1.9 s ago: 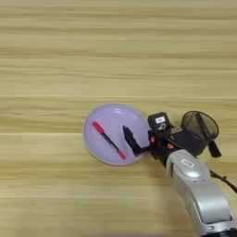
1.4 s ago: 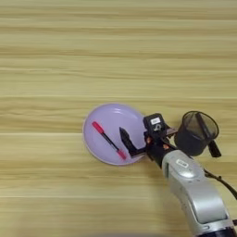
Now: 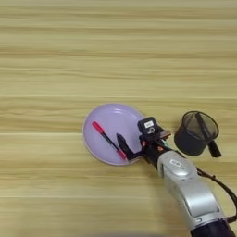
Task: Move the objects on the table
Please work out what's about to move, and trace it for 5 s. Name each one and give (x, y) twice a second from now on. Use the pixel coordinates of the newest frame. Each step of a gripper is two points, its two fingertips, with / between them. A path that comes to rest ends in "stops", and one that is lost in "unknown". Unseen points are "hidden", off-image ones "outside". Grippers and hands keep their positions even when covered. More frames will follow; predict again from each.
black robot gripper: (117, 133)/(151, 120) (110, 136)/(143, 118) (110, 144)/(140, 126) (109, 145)/(139, 127) (109, 147)/(138, 128) (110, 148)/(135, 130) (111, 147)/(129, 135) (112, 147)/(124, 139) (114, 148)/(120, 144) (114, 149)/(118, 146) (115, 150)/(120, 147)

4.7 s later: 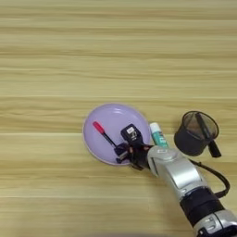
black marker with red caps: (110, 140) (112, 140) (114, 133) (121, 123) (141, 120) (164, 123) (171, 131) (173, 139) (173, 146) (173, 147) (174, 148)
black robot gripper: (114, 149)/(118, 146) (116, 149)/(120, 146) (117, 142)/(122, 139) (124, 133)/(129, 130) (144, 130)/(149, 127) (167, 134)/(172, 131) (174, 143)/(179, 140) (176, 151)/(181, 148) (176, 156)/(181, 154) (175, 157)/(180, 154) (172, 151)/(190, 144)

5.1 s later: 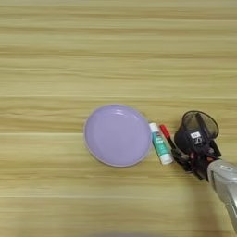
green and white glue stick: (160, 144) (160, 144) (160, 144) (160, 144) (160, 144) (160, 144) (160, 144) (160, 144) (159, 144) (158, 144) (155, 143)
purple plate: (118, 136) (118, 136) (118, 136) (118, 136) (118, 136) (118, 136) (118, 136) (118, 136) (118, 136) (117, 136) (111, 136)
black robot gripper: (171, 150)/(192, 141) (159, 151)/(196, 137) (156, 155)/(193, 140) (153, 159)/(190, 143) (150, 162)/(186, 145) (148, 162)/(183, 144) (145, 163)/(179, 144) (144, 163)/(178, 145) (148, 161)/(173, 147) (152, 158)/(168, 150) (154, 156)/(165, 151)

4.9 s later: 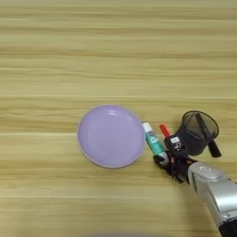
green and white glue stick: (155, 143) (155, 143) (156, 140) (156, 135) (146, 125) (124, 130) (122, 133) (119, 135) (118, 136) (122, 135) (128, 134)
purple plate: (111, 136) (111, 136) (111, 136) (111, 136) (111, 136) (111, 136) (111, 136) (111, 136) (111, 136) (113, 137) (116, 137)
black robot gripper: (154, 156)/(166, 151) (153, 156)/(165, 150) (154, 153)/(167, 148) (154, 147)/(167, 142) (144, 137)/(157, 132) (122, 144)/(136, 137) (118, 146)/(136, 136) (113, 149)/(136, 135) (109, 152)/(136, 134) (109, 153)/(136, 134) (111, 153)/(139, 134)

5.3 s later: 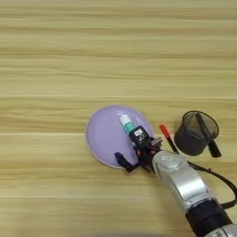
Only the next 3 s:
black robot gripper: (115, 153)/(144, 133) (118, 152)/(147, 132) (119, 147)/(148, 128) (117, 130)/(148, 115) (124, 102)/(157, 92) (157, 82)/(194, 75) (200, 88)/(228, 84)

